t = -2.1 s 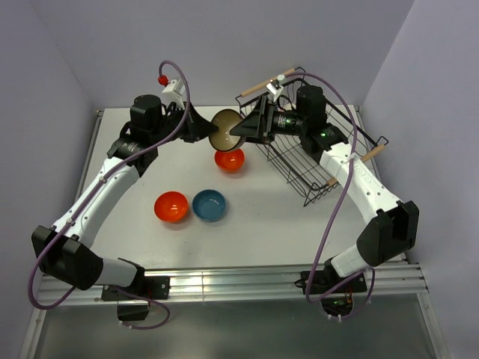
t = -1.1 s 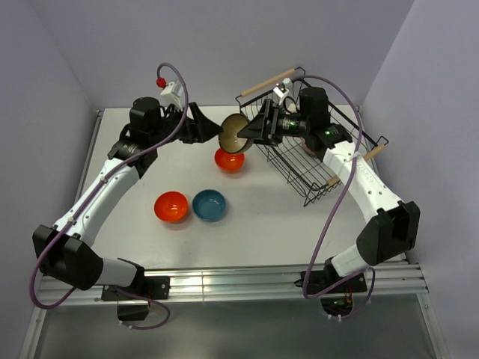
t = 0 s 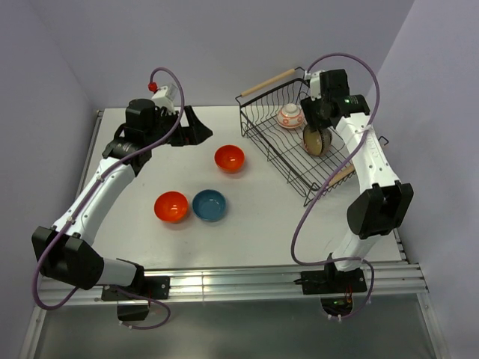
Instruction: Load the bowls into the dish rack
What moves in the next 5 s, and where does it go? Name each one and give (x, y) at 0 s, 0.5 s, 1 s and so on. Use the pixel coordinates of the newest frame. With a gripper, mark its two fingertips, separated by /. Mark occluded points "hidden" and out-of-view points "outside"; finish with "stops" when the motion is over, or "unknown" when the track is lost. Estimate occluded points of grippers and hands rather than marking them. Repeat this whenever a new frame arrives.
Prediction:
dark bowl with tan interior: (317, 141) (341, 160) (339, 162) (341, 162) (341, 162) (340, 162) (340, 162) (340, 162) hidden (341, 162) (341, 162)
orange bowl: (171, 207) (171, 207) (171, 207) (171, 207) (171, 207) (175, 190) (179, 167) (184, 144) (205, 137) (215, 148) (218, 154)
robot's left gripper: (191, 133)/(211, 132) (185, 135)/(206, 134) (187, 140)/(208, 141) (188, 148)/(208, 153) (161, 170)/(180, 181) (155, 191)/(171, 202) (164, 201)/(165, 201) (170, 145)/(170, 146) (196, 130)/(196, 130) (206, 143)/(206, 143) (211, 149)/(211, 149)
robot's right gripper: (313, 127)/(330, 120) (332, 127)/(332, 127) (328, 137)/(335, 132) (304, 123)/(325, 114) (285, 140)/(302, 133) (276, 149)/(291, 145) (276, 148)/(291, 142) (270, 136)/(282, 134) (233, 134)/(246, 132) (221, 143)/(233, 143) (220, 151)/(228, 154)

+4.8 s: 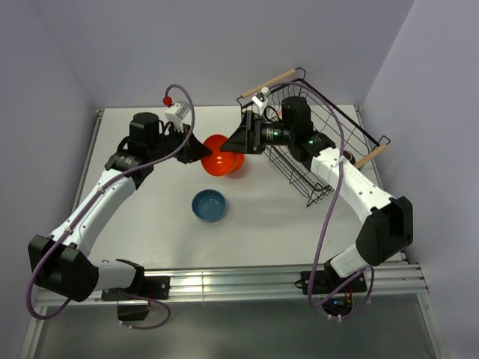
orange bowl: (219, 156) (218, 152) (218, 152) (219, 155) (224, 153) (248, 138) (288, 114) (311, 127) (322, 150) (326, 165) (327, 171)
robot's left gripper: (210, 151)/(211, 151) (211, 147)/(211, 147) (211, 149)/(211, 149) (208, 149)/(215, 150) (206, 151)/(219, 153) (203, 149)/(220, 152) (202, 149)/(219, 152) (196, 151)/(215, 152) (192, 152)/(212, 152) (190, 153)/(210, 153) (188, 153)/(208, 152)
robot's right gripper: (220, 148)/(230, 150) (220, 152)/(228, 157) (221, 153)/(227, 156) (222, 155)/(229, 157) (227, 152)/(235, 154) (244, 143)/(254, 147) (288, 107)/(306, 109) (302, 130)/(322, 128) (313, 153)/(332, 147) (316, 167)/(334, 160) (317, 173)/(335, 166)

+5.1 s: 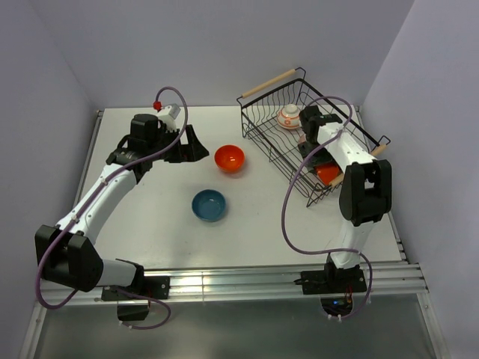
orange bowl: (327, 171) (326, 172) (321, 175) (315, 181) stops
orange bowl: (229, 159) (229, 159) (229, 159) (229, 159) (229, 159) (229, 159) (229, 159) (229, 159) (226, 155) (232, 133) (233, 137)
robot's left gripper: (188, 153)/(208, 152) (187, 153)/(208, 152) (187, 154)/(208, 152) (187, 154)/(207, 153) (182, 163)/(201, 168) (187, 162)/(204, 161) (207, 155)/(223, 153) (215, 161)/(221, 161) (216, 159)/(217, 159) (224, 124)/(225, 124) (226, 133)/(227, 133)
robot's right gripper: (317, 174)/(335, 166) (317, 174)/(334, 167) (310, 179)/(332, 170) (301, 179)/(324, 171) (315, 131)/(341, 126) (308, 132)/(332, 128) (306, 134)/(329, 132) (303, 133)/(325, 131) (297, 136)/(315, 137) (268, 136)/(279, 137) (249, 139)/(260, 142)

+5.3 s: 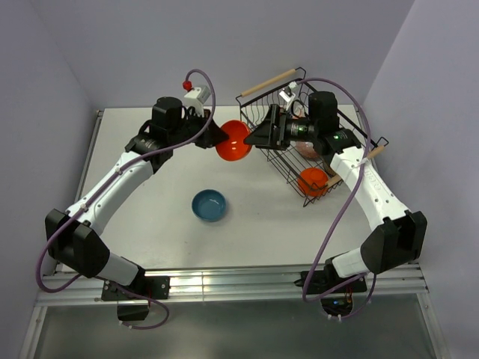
orange bowl: (234, 141) (235, 141) (235, 142) (235, 143) (235, 144) (239, 144) (256, 131) (288, 113) (304, 130) (306, 141) (305, 148)
robot's left gripper: (227, 136)/(228, 136) (230, 138)/(231, 138) (230, 139)/(231, 139) (230, 139)/(231, 139) (228, 138)/(234, 139) (223, 137)/(237, 139) (219, 138)/(237, 140) (214, 135)/(233, 137) (211, 138)/(231, 139) stops
robot's right gripper: (244, 141)/(255, 145) (241, 144)/(249, 149) (240, 144)/(246, 148) (239, 145)/(245, 150) (239, 146)/(245, 151) (241, 148)/(248, 152) (256, 134)/(266, 138) (286, 113)/(303, 115) (298, 131)/(317, 132) (297, 144)/(316, 141) (294, 150)/(312, 146)

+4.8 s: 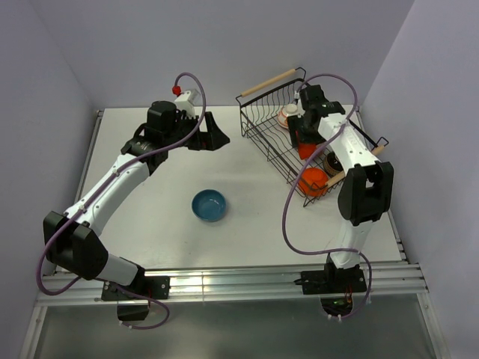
orange bowl: (306, 145) (302, 152) (302, 154) (303, 154) (303, 155) (302, 154) (297, 155) (286, 163) stops
robot's left gripper: (209, 138)/(229, 139) (208, 138)/(228, 139) (207, 138)/(227, 139) (207, 138)/(227, 138) (207, 138)/(227, 139) (207, 138)/(227, 139) (206, 138)/(226, 138) (206, 140)/(226, 141) (204, 141)/(224, 142) (190, 170)/(207, 176) (183, 191)/(196, 197)
robot's right gripper: (296, 148)/(314, 144) (293, 155)/(310, 150) (293, 157)/(310, 150) (294, 158)/(310, 150) (293, 159)/(309, 150) (292, 159)/(307, 150) (289, 159)/(305, 150) (281, 163)/(301, 153) (282, 155)/(301, 147) (305, 120)/(326, 117) (288, 137)/(303, 137)

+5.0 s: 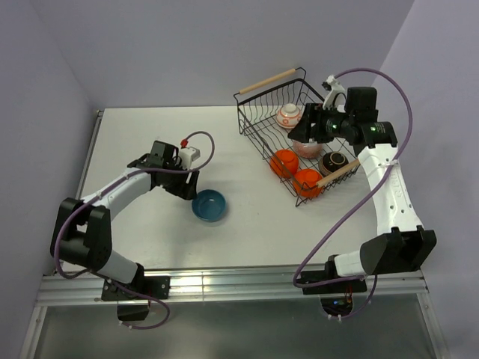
blue bowl: (209, 206) (209, 206) (206, 194) (207, 175) (213, 169) (220, 180) stops
robot's left gripper: (183, 190)/(196, 197) (190, 195)/(200, 199) (196, 197)/(196, 197) (197, 148)/(197, 148) (201, 151)/(201, 152) (211, 165)/(211, 165) stops
robot's right gripper: (289, 135)/(304, 134) (285, 141)/(297, 144) (282, 139)/(294, 146) (280, 133)/(293, 128) (257, 171)/(263, 147) (237, 182)/(244, 157) (234, 184)/(239, 154) (227, 193)/(229, 162) (224, 192)/(226, 163) (221, 190)/(223, 164) (221, 187)/(223, 169)

